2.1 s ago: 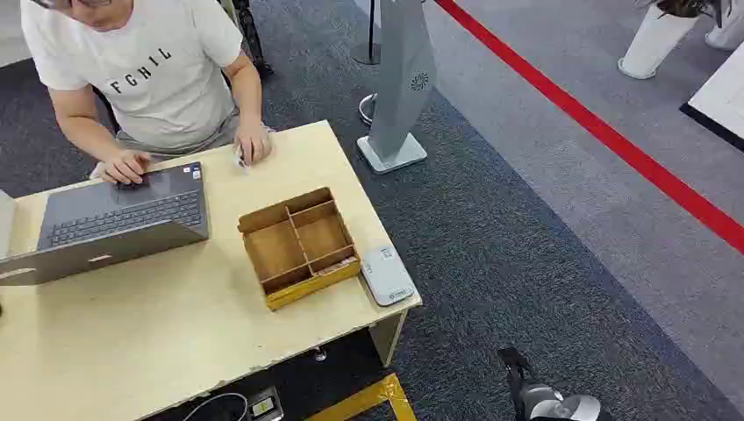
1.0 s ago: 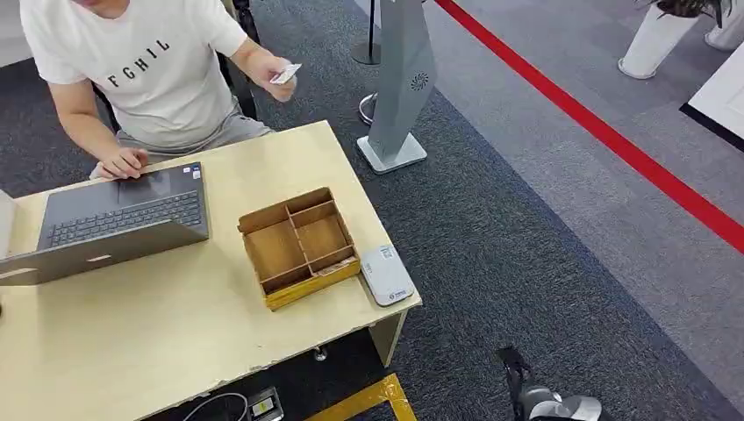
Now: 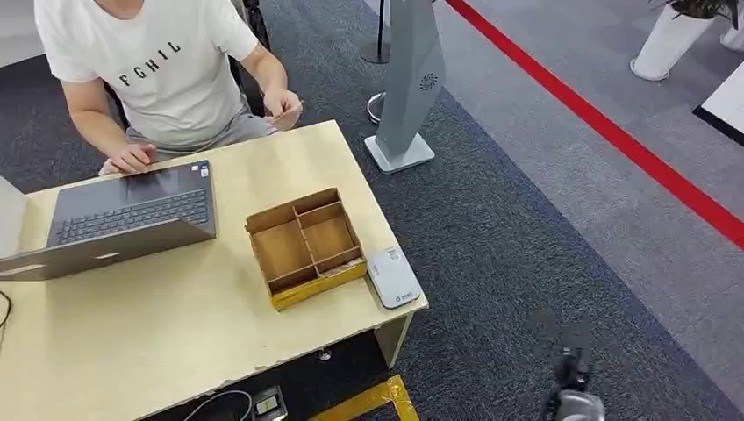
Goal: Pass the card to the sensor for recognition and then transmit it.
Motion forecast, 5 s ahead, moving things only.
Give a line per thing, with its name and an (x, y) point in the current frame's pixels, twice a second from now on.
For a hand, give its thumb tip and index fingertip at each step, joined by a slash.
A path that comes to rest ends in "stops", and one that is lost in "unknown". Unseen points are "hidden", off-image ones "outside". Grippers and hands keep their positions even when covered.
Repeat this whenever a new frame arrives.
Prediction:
white ID card: (287, 112) (277, 116) (279, 112) (287, 105) (287, 106) (331, 119) (329, 131) (326, 143) (363, 162) (399, 193) (394, 226)
robot hand: (560, 370)/(575, 352) (546, 195)/(559, 158) (485, 84)/(491, 55) (467, 105)/(500, 51) (407, 121)/(398, 45) (349, 156)/(325, 94) (341, 157)/(320, 109) (332, 159)/(315, 124) (363, 173)/(353, 145) (395, 201)/(392, 178) (392, 232)/(387, 212)
human hand on the right: (278, 113)/(293, 108) (276, 115)/(288, 112) (280, 109)/(292, 108) (285, 104)/(296, 100) (285, 104)/(298, 101) (331, 110)/(339, 112) (324, 122)/(332, 125) (316, 133)/(325, 138) (285, 149)/(295, 159) (255, 162)/(267, 177) (252, 164)/(263, 178)

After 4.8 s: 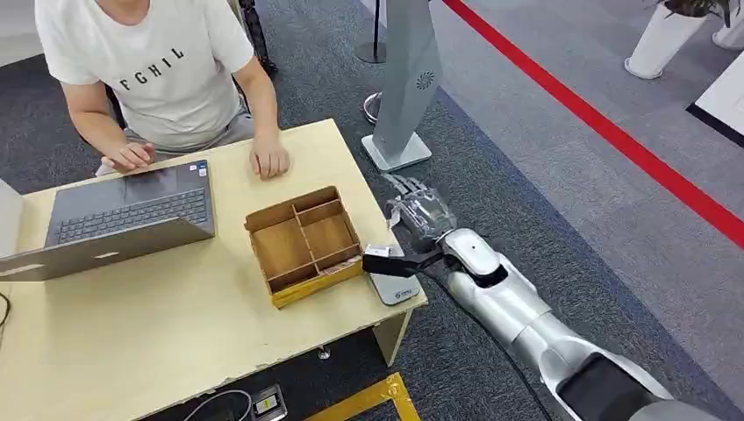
white ID card: (396, 216) (389, 240) (394, 245) (395, 246) (389, 233) (313, 174) (231, 165) (219, 164) (207, 163) hidden (252, 159)
robot hand: (394, 223)/(389, 204) (388, 244)/(382, 226) (393, 250)/(387, 232) (395, 250)/(389, 232) (389, 238)/(383, 220) (313, 179)/(301, 159) (232, 168)/(214, 149) (223, 169)/(204, 147) (214, 170)/(193, 145) (221, 202)/(181, 149) (230, 178)/(224, 120)
human hand on the right: (252, 163)/(264, 178) (251, 165)/(263, 179) (251, 165)/(263, 179) (251, 165)/(262, 179) (250, 165)/(262, 180) (250, 164)/(261, 179) (244, 160)/(255, 173) (218, 156)/(229, 167) (192, 152)/(203, 160) (200, 123)/(212, 135) (246, 149)/(258, 166)

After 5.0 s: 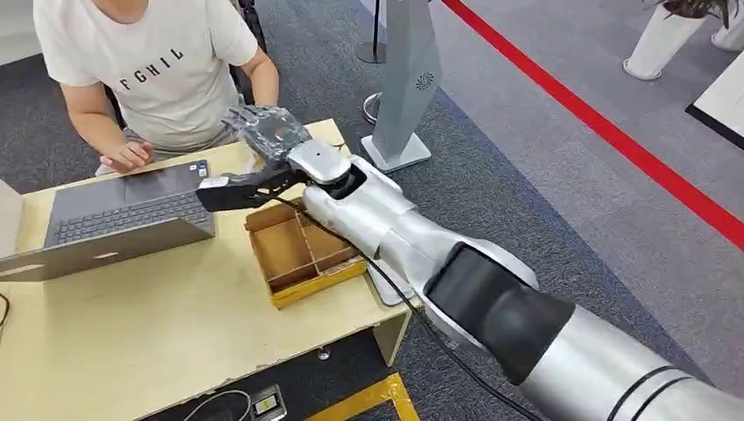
robot hand: (230, 178)/(224, 120) (258, 218)/(260, 156) (285, 257)/(296, 192) (296, 286)/(312, 215) (312, 294)/(313, 225) (319, 293)/(310, 227) (330, 283)/(320, 219) (341, 278)/(332, 215) (341, 285)/(331, 224) (340, 290)/(330, 229) (341, 286)/(333, 235)
human hand on the left: (152, 147)/(148, 160) (159, 139)/(156, 153) (165, 131)/(165, 146) (163, 69)/(173, 82) (153, 21)/(168, 27) (151, 16)/(167, 21) (156, 23)/(171, 29) stops
human hand on the right: (246, 149)/(258, 166) (248, 152)/(261, 168) (249, 156)/(264, 169) (160, 109)/(164, 118) (122, 70)/(116, 83) (110, 69)/(104, 82) (111, 70)/(104, 83) (110, 71)/(103, 84) (110, 73)/(103, 89) (114, 74)/(110, 90) (116, 75)/(112, 89)

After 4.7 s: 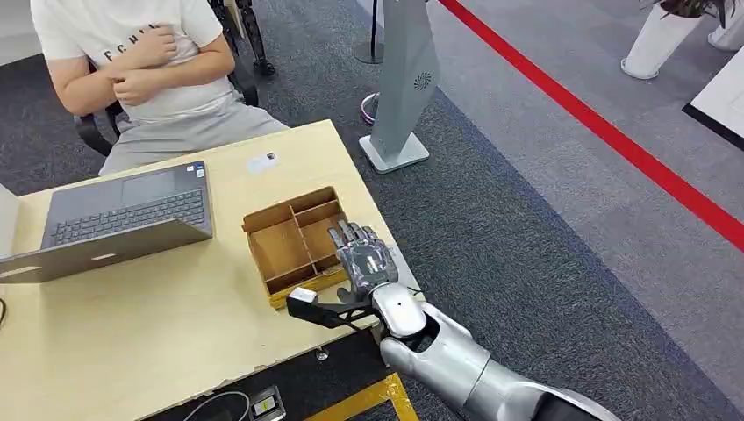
brown card: (339, 266) (339, 266) (339, 265) (338, 265) (336, 265) (334, 265) (331, 223) (323, 165) (313, 140) (298, 103) (285, 94)
robot hand: (339, 291)/(330, 230) (341, 282)/(334, 238) (343, 274)/(339, 246) (343, 270)/(340, 248) (342, 269)/(338, 246) (341, 268)/(337, 245) (338, 223)/(334, 198) (332, 159)/(327, 135) (324, 132)/(319, 111) (307, 100)/(300, 79) (291, 91)/(282, 67)
human hand on the left: (158, 27)/(173, 31) (159, 28)/(174, 32) (160, 29)/(175, 33) (160, 29)/(175, 33) (159, 28)/(174, 33) (157, 28)/(174, 33) (153, 30)/(169, 34) (153, 66)/(166, 72) (162, 125)/(170, 133) (167, 146)/(167, 155) (167, 152)/(161, 160)
human hand on the right: (116, 74)/(114, 90) (115, 75)/(111, 89) (114, 75)/(109, 89) (114, 74)/(108, 86) (115, 70)/(108, 82) (115, 67)/(108, 78) (120, 70)/(113, 81) (159, 74)/(155, 87) (236, 95)/(245, 120) (278, 107)/(295, 138) (279, 100)/(296, 128)

